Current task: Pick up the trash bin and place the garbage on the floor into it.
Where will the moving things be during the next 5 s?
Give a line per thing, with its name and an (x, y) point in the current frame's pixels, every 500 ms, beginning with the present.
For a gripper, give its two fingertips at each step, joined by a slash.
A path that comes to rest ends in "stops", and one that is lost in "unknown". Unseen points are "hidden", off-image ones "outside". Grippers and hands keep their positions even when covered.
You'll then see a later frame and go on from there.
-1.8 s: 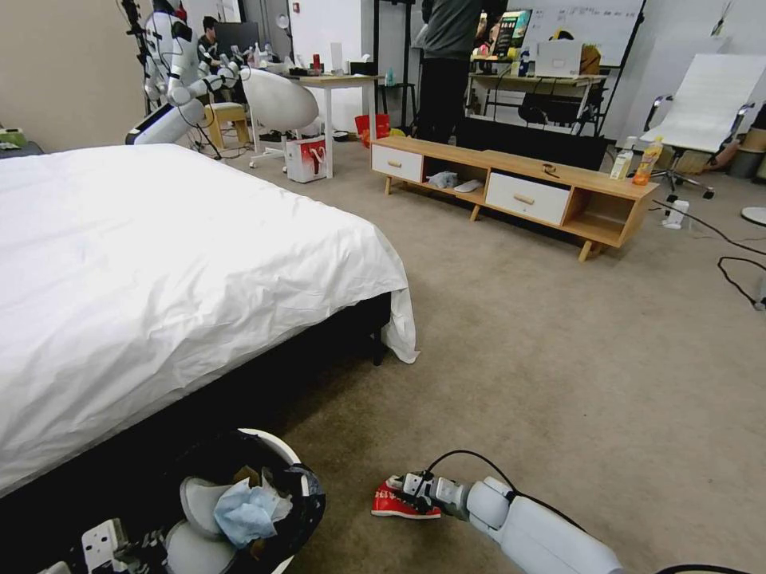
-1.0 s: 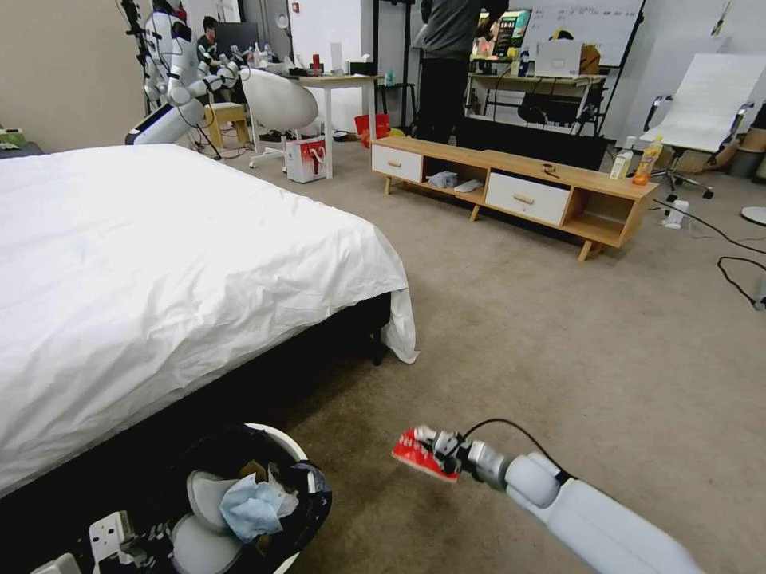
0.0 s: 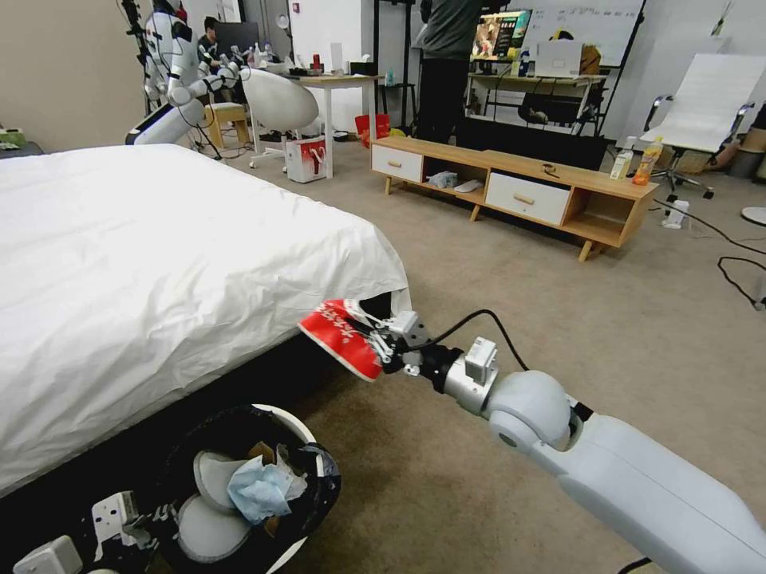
red snack wrapper: (343, 338) (270, 375) (241, 404) (241, 429) (241, 453) (248, 471) (258, 476) (264, 476) (265, 478) stops
robot's right gripper: (349, 322)/(349, 322) (281, 339)/(281, 340) (233, 398)/(232, 398) (240, 424)/(240, 424) (246, 438)/(245, 438) (248, 455)/(248, 455) (265, 456)/(265, 456) (280, 432)/(260, 456) (289, 406)/(247, 454) (318, 340)/(269, 381) (433, 239)/(379, 258)

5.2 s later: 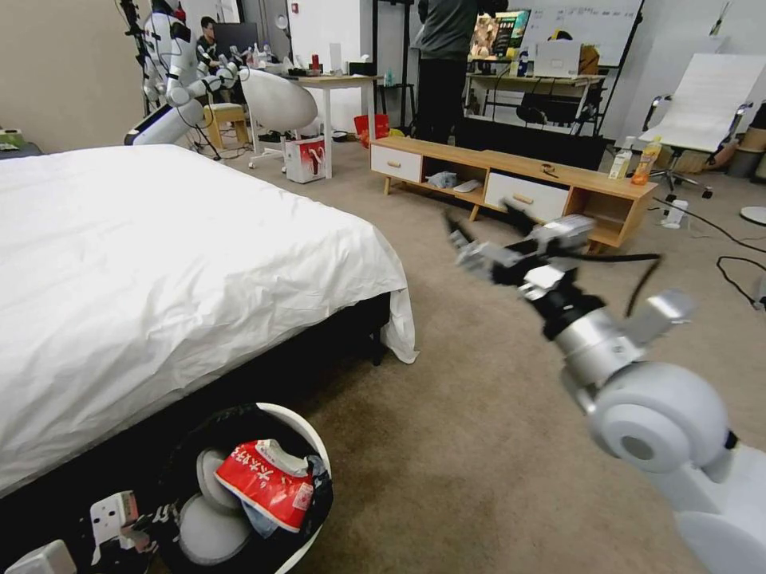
red snack wrapper: (268, 483) (280, 485) (291, 486) (297, 485) stops
white trash bin with black liner: (245, 491) (259, 491) (271, 491) (276, 489) stops
robot's left gripper: (179, 493)/(180, 493) (179, 492)/(180, 492) (207, 488)/(208, 488) (214, 483)/(215, 483) stops
robot's right gripper: (501, 209)/(443, 221) (630, 208)/(552, 219) (694, 290)/(597, 300) (702, 320)/(603, 323) (688, 350)/(595, 349) (685, 355)/(594, 353) (680, 360)/(591, 358) (675, 360)/(586, 359) (675, 360)/(586, 358) (677, 361)/(588, 359) (680, 364)/(592, 359)

